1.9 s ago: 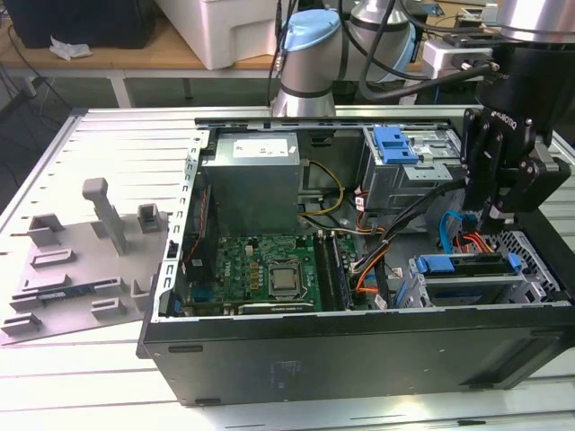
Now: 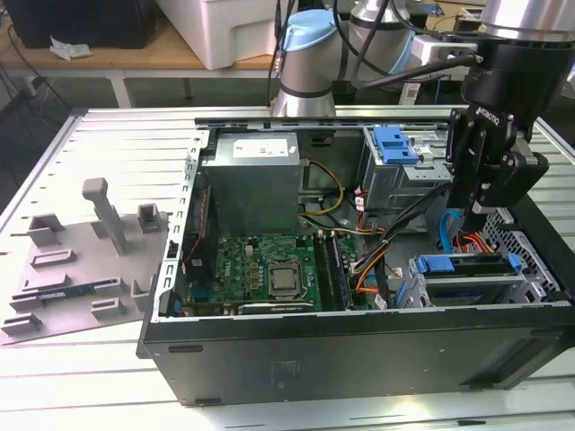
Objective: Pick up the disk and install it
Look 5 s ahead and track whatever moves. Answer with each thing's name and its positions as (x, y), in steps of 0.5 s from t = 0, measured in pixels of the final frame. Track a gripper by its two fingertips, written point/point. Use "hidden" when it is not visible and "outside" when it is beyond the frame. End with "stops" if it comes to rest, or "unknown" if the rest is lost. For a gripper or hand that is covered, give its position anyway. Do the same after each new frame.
gripper: (458, 205)/(473, 225) (459, 206)/(473, 225) (461, 206)/(476, 226) (461, 206)/(476, 226) (460, 206)/(476, 226) (464, 212)/(471, 222) (466, 216)/(468, 219) (467, 218)/(469, 221) (468, 220)/(471, 223) (471, 222)/(473, 226) (475, 226)/(478, 229)

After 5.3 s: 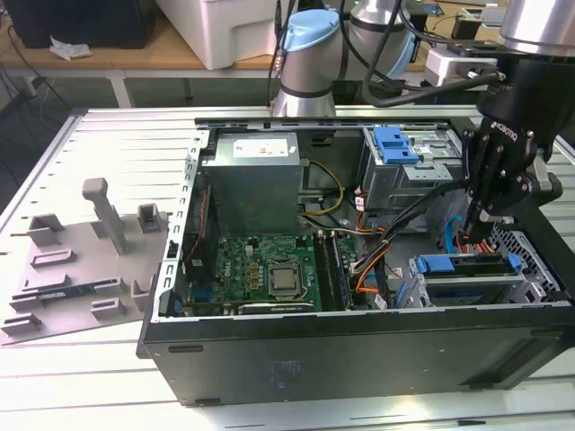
gripper: (477, 229)/(479, 232) (478, 231)/(480, 235) (478, 232)/(481, 236) (480, 234)/(483, 237) (480, 235)/(483, 239) (480, 236)/(483, 240) (479, 237)/(481, 241) (478, 238)/(481, 242) stops

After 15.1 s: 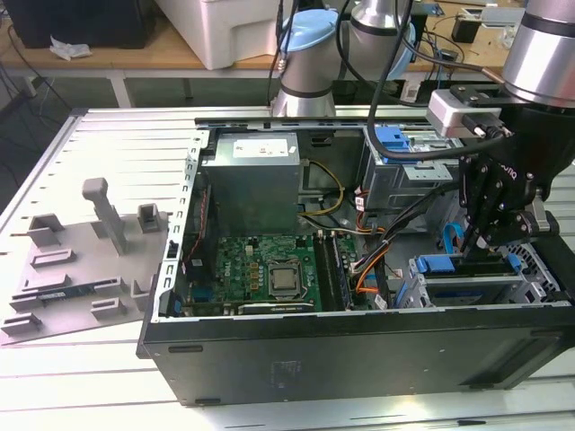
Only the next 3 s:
gripper: (473, 249)/(475, 253) (473, 249)/(475, 253) (473, 249)/(475, 253) (470, 245)/(478, 258) (470, 241)/(481, 257) (473, 236)/(485, 252) (476, 231)/(488, 248)

